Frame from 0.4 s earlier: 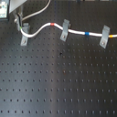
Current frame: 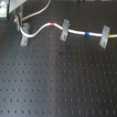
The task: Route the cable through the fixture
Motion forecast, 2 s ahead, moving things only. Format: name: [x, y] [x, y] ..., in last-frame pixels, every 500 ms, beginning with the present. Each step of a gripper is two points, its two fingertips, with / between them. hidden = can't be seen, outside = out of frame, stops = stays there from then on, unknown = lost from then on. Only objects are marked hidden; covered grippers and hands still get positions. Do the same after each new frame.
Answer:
robot gripper: [19, 30]/[22, 29] [18, 29]/[22, 27] [18, 27]/[21, 25] [17, 24]/[20, 23] [16, 22]/[19, 20]

